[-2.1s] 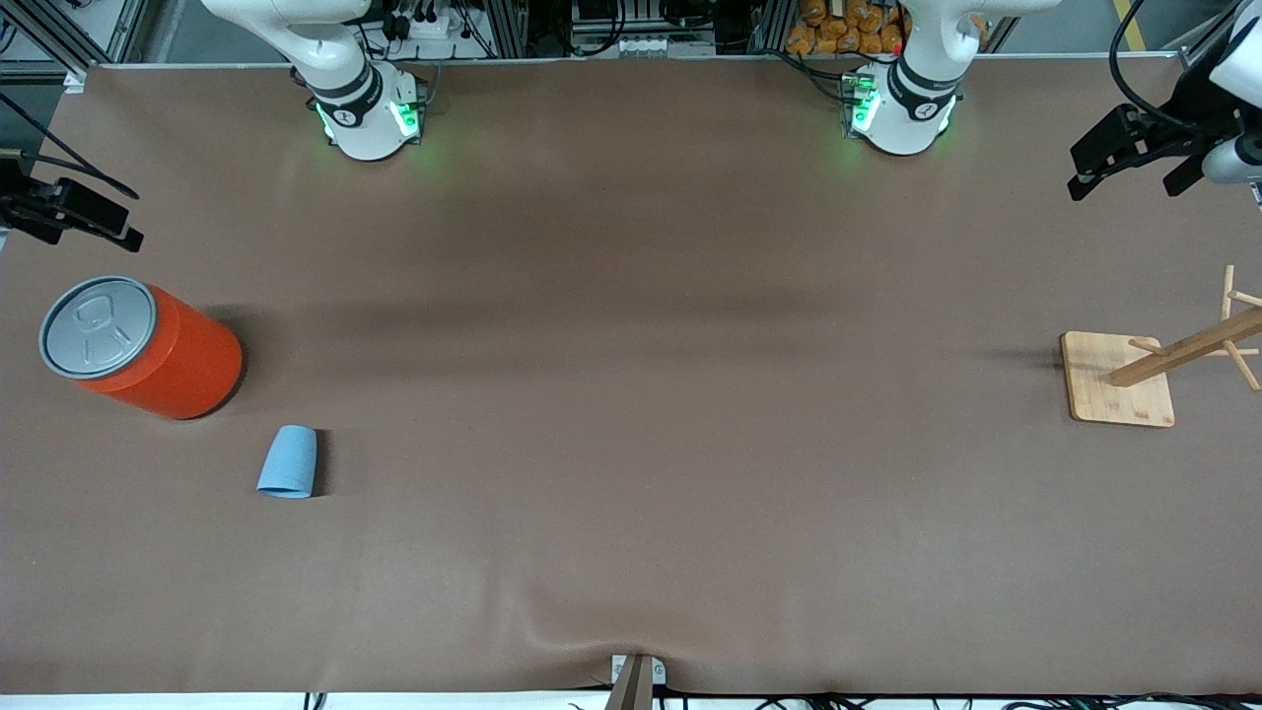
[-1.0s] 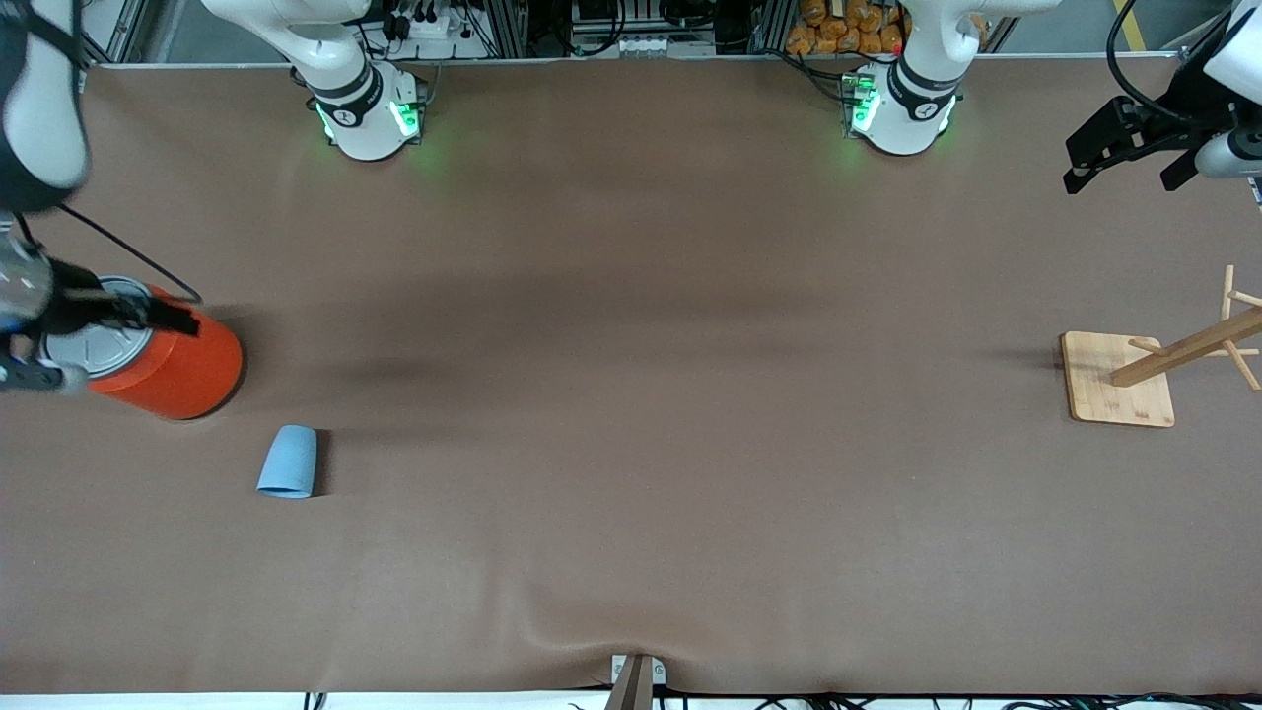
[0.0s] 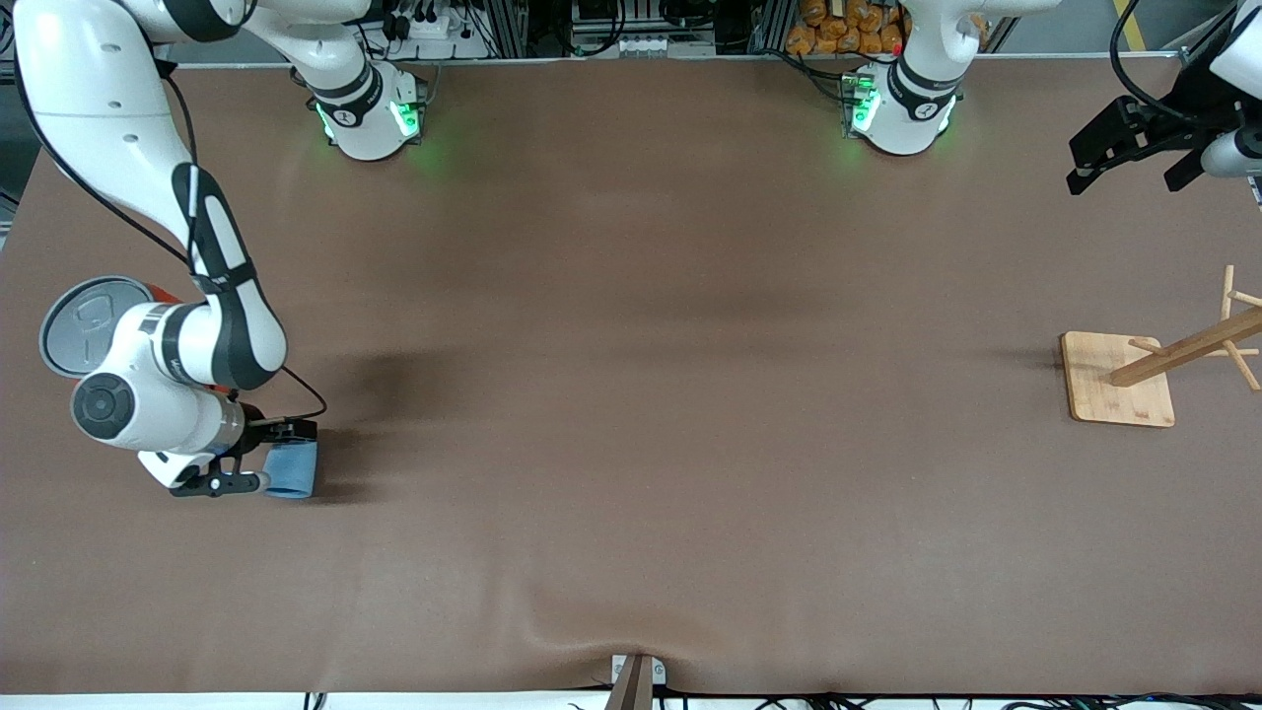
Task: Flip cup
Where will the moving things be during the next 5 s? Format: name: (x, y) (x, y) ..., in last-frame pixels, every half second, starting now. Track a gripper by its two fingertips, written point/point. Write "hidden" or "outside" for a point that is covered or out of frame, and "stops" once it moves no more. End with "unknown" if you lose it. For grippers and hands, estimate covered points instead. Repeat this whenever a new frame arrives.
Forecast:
light blue cup: (290, 463) (290, 463) (288, 467) (322, 473) (446, 439) (574, 403) (598, 405) (586, 431) (580, 447) (574, 461) (574, 461)
robot's left gripper: (1075, 189)/(1164, 185) (1078, 193)/(1169, 189) (1082, 192)/(1174, 188) (1081, 191)/(1173, 188) (1079, 194)/(1171, 192) (1088, 184)/(1182, 180) (1090, 170)/(1182, 165) (1085, 166)/(1177, 161) (1034, 195)/(1118, 195) (882, 310)/(939, 314) (737, 358)/(781, 363)
robot's right gripper: (257, 437)/(309, 434) (262, 452)/(314, 446) (267, 470)/(310, 462) (300, 477)/(337, 447) (452, 457)/(474, 416) (563, 424)/(568, 380) (579, 430)/(581, 380) (563, 434)/(572, 380) (492, 427)/(524, 374) (374, 447)/(425, 399) (221, 413)/(284, 376)

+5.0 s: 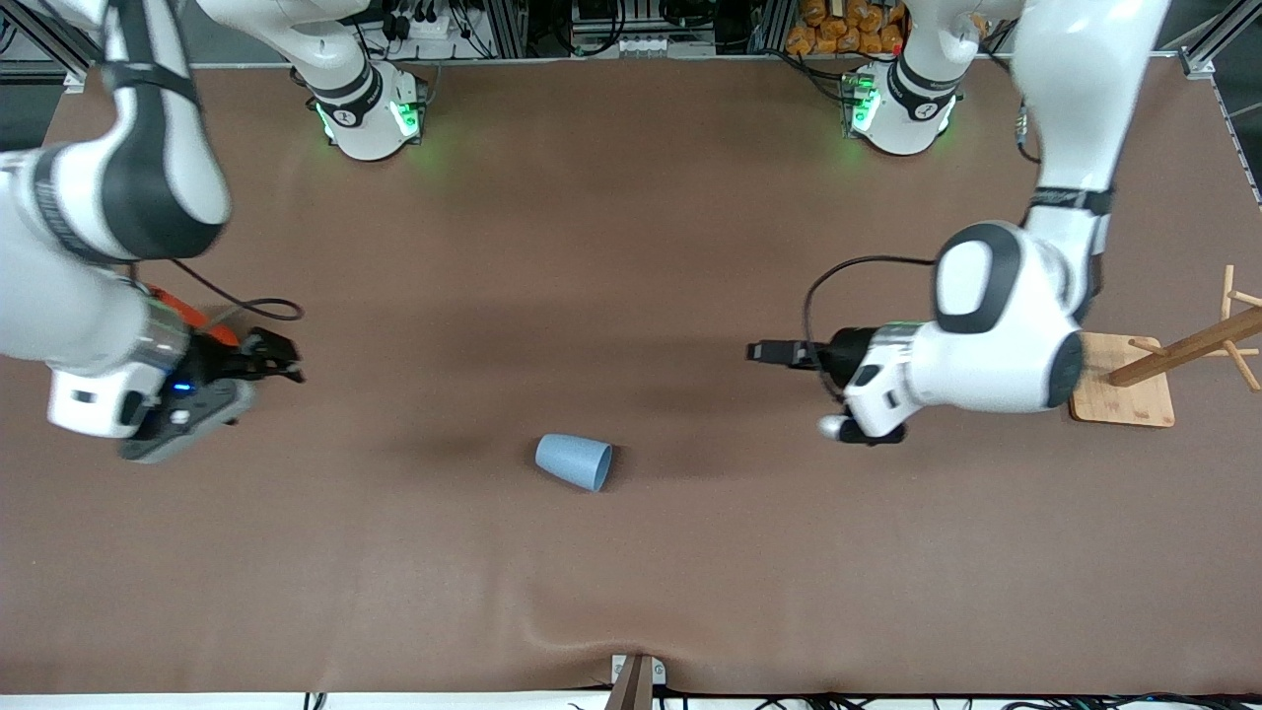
light blue cup: (574, 461) (576, 456) (576, 454) (576, 454) (576, 454) (575, 453) (579, 456) (608, 476) (862, 485) (890, 461) (919, 437)
robot's left gripper: (745, 354)/(790, 360) (685, 410)/(715, 418) (628, 424)/(654, 431) (619, 438)/(644, 448) (592, 455)/(617, 466) (572, 444)/(594, 453) (569, 444)/(572, 445) (600, 466)/(603, 467) (845, 477)/(848, 478) (947, 446)/(950, 446) (933, 418)/(937, 418)
robot's right gripper: (234, 416)/(296, 377) (170, 362)/(234, 337) (187, 335)/(250, 316) (175, 317)/(230, 310) (168, 310)/(224, 311) (172, 328)/(233, 324) (177, 324)/(238, 319) (190, 313)/(251, 307) (187, 321)/(250, 314) (155, 297)/(226, 291) (111, 260)/(187, 262)

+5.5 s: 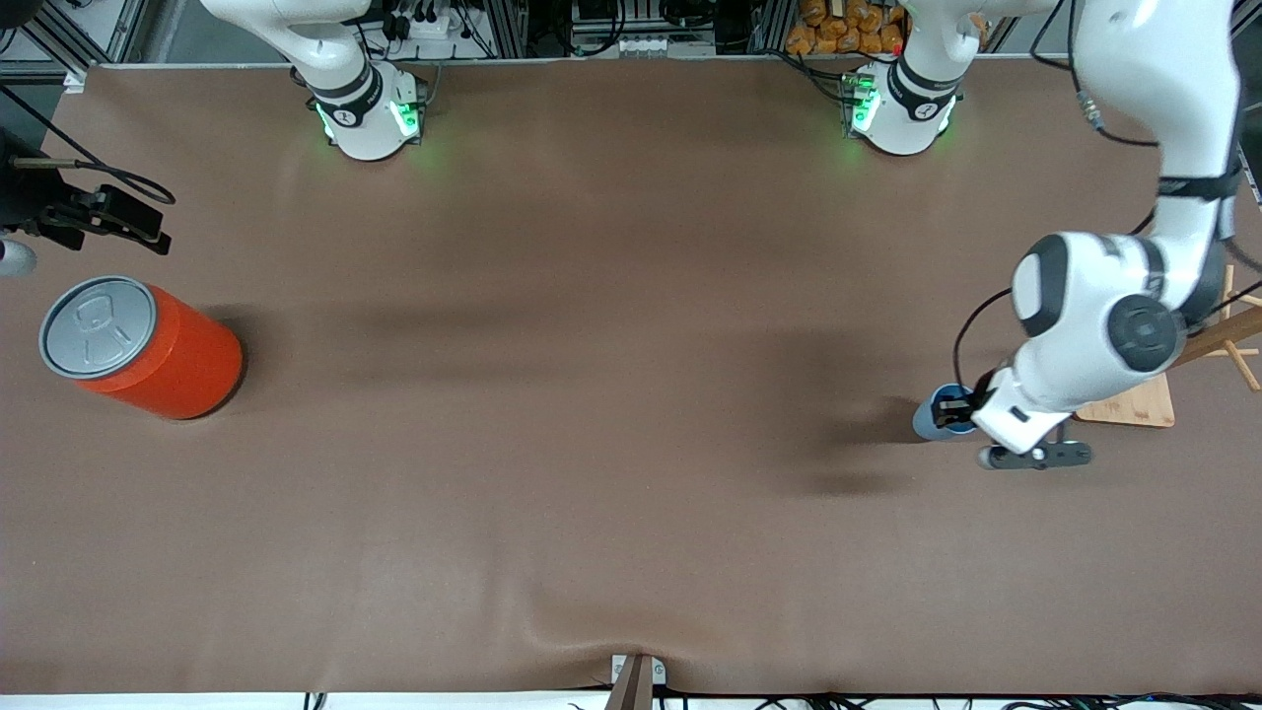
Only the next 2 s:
robot's left gripper: (939, 423)/(970, 422) (1027, 365)/(1104, 361) (1075, 308)/(1160, 303) (1089, 278)/(1177, 273) (1082, 219)/(1165, 213)
robot's right gripper: (87, 243)/(166, 247) (46, 238)/(128, 239) stops

